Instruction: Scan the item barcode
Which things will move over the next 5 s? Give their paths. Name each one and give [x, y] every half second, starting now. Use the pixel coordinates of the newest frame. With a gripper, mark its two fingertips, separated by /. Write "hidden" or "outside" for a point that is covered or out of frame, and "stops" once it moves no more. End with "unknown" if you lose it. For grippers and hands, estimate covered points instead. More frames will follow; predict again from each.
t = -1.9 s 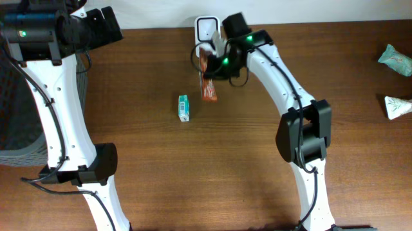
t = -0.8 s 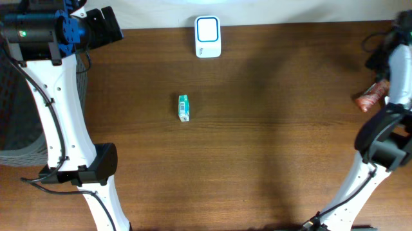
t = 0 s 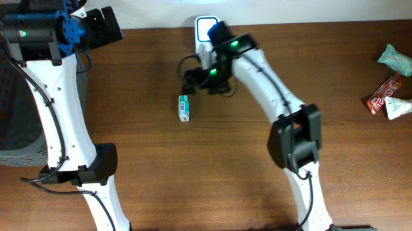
small teal tissue pack: [184, 108] [191, 108] [227, 94] [217, 97] [213, 98] hidden [215, 103] [227, 107] stops
right gripper: [183, 92]/[196, 92] [185, 108]/[196, 107] [223, 95]/[233, 94] [230, 96]/[239, 98] [210, 103]/[223, 105] [198, 108]/[215, 115] [212, 99]/[220, 98] [231, 98]/[247, 100] [224, 100]/[243, 100] [209, 112]/[225, 114] [219, 111]/[232, 114]

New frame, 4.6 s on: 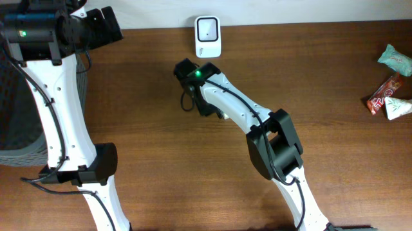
small teal tissue pack: [227, 107] [227, 107] [227, 108] [227, 109] [227, 109] [232, 62] hidden [314, 46] [378, 74] stops
right gripper: [206, 115]/[221, 117] [221, 111]/[234, 114] [236, 106]/[246, 111] [235, 106]/[243, 109] [228, 106]/[235, 109] [229, 53]/[234, 59] [218, 33]/[224, 40] [300, 40]/[310, 52] [349, 62]/[366, 68] [347, 71]/[362, 45] [325, 119]/[328, 88]

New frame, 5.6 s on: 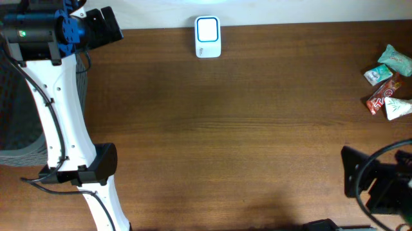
left gripper: [110, 8]/[121, 37] [110, 8]/[121, 37] [110, 8]/[121, 37] [110, 8]/[121, 37] [110, 8]/[121, 37] [110, 8]/[121, 37] [110, 9]/[121, 38] [111, 9]/[122, 38] [116, 20]/[126, 50] [115, 80]/[136, 99] [100, 143]/[140, 142]
right gripper: [348, 196]/[343, 148] [339, 180]/[409, 170] [323, 167]/[384, 158] [307, 153]/[358, 147] [292, 139]/[333, 135] [284, 140]/[323, 136] [286, 139]/[324, 136] [289, 138]/[327, 136] stops

